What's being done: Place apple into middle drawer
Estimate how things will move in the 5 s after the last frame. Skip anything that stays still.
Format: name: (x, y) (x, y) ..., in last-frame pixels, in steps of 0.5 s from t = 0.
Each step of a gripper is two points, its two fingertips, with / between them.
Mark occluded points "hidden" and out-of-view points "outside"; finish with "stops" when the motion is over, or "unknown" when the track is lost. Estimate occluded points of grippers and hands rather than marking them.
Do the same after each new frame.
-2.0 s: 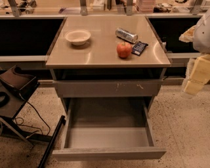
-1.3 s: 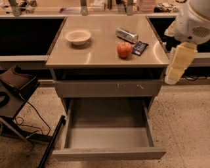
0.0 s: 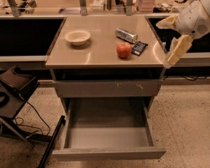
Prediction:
robot gripper: (157, 25)/(166, 66) (142, 25)/(152, 59) (137, 15)/(146, 48) (139, 16)/(140, 47) (137, 18)/(136, 48) (133, 21)/(132, 50) (130, 24)/(128, 51) (125, 34)/(124, 57) (122, 38)/(121, 58) (120, 41)/(119, 57) (117, 43)/(117, 55)

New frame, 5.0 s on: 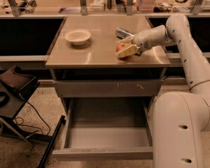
red apple: (123, 51) (123, 51) (123, 51) (127, 51) (135, 47) (152, 30) (155, 5) (151, 5) (144, 31) (139, 60) (137, 74)
robot gripper: (117, 43)/(117, 55) (118, 43)/(117, 55) (118, 43)/(117, 55) (121, 43)/(120, 55) (128, 40)/(128, 53) (145, 22)/(141, 40) (144, 1)/(140, 18) (138, 2)/(132, 19) (136, 23)/(129, 43) (135, 48)/(127, 69) (134, 63)/(125, 80)

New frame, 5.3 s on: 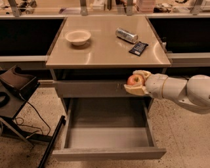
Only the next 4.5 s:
red apple: (136, 83) (134, 91) (133, 100) (132, 105) (130, 110) (128, 116) (128, 121) (128, 123) stops
robot gripper: (134, 73)/(124, 87) (132, 82)/(124, 94) (131, 92)/(124, 102) (130, 98)/(124, 107) (128, 104)/(123, 112) (126, 110)/(121, 118) (126, 115)/(121, 123) (127, 117)/(122, 125) stops

